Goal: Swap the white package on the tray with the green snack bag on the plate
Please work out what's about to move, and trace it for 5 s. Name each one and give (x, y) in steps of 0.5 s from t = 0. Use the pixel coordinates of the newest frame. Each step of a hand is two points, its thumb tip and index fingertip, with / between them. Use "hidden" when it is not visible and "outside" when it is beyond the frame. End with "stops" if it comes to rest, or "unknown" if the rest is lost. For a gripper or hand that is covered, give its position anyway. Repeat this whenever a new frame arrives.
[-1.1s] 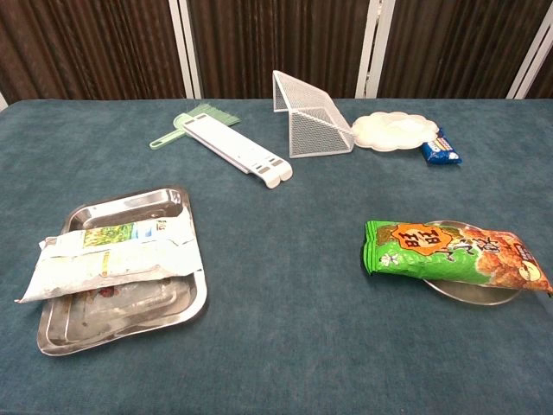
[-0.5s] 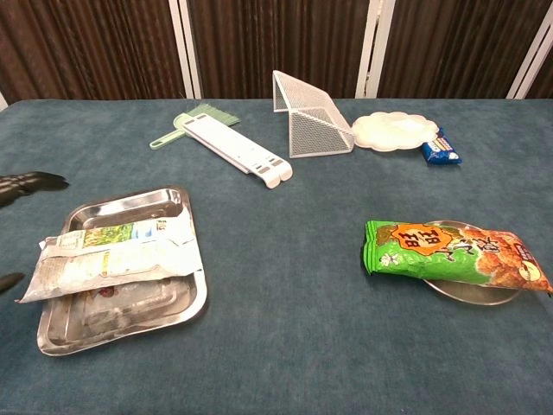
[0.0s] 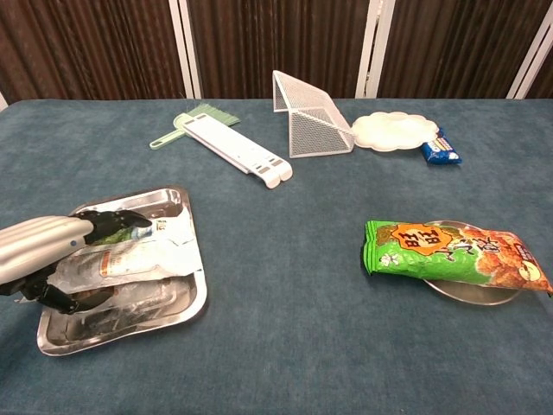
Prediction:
white package: (117, 256) (128, 232) (202, 180) (291, 182) (302, 190) stops
green snack bag: (454, 254) (454, 254) (454, 254) (454, 254) (454, 254) (454, 254) (455, 254) (464, 216) (375, 246) (320, 279) (321, 278)
left hand: (112, 291)/(150, 224) (132, 246)/(152, 203) (209, 188)/(225, 152) (297, 189)/(313, 149) (252, 205)/(281, 138) (160, 213)/(195, 134) outside outside outside outside outside
right hand: outside outside outside outside outside (525, 255)/(488, 188) (455, 275)/(442, 246) (455, 227)/(452, 184) (378, 265)/(353, 193) (353, 262)/(313, 171) (350, 208)/(322, 123)

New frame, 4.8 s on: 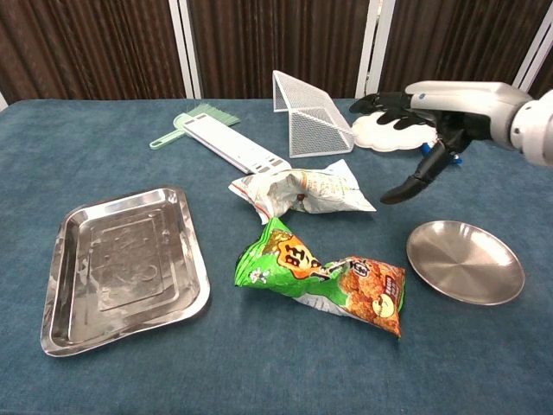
white package: (302, 190) (302, 190) (341, 175) (432, 193) (450, 239) stops
green snack bag: (321, 278) (321, 278) (321, 278) (321, 278) (321, 278) (321, 278) (321, 278) (325, 278) (264, 236) (169, 229) (120, 242)
left hand: outside outside outside outside outside (71, 286)/(135, 199) (267, 295)/(321, 208) (293, 300)/(335, 230) (254, 243)/(269, 200) (163, 226)/(181, 190) (98, 234)/(130, 163)
right hand: (383, 200)/(351, 109) (302, 220)/(280, 144) (342, 195)/(332, 135) (435, 207)/(427, 156) (454, 261)/(415, 180) outside outside outside outside outside outside

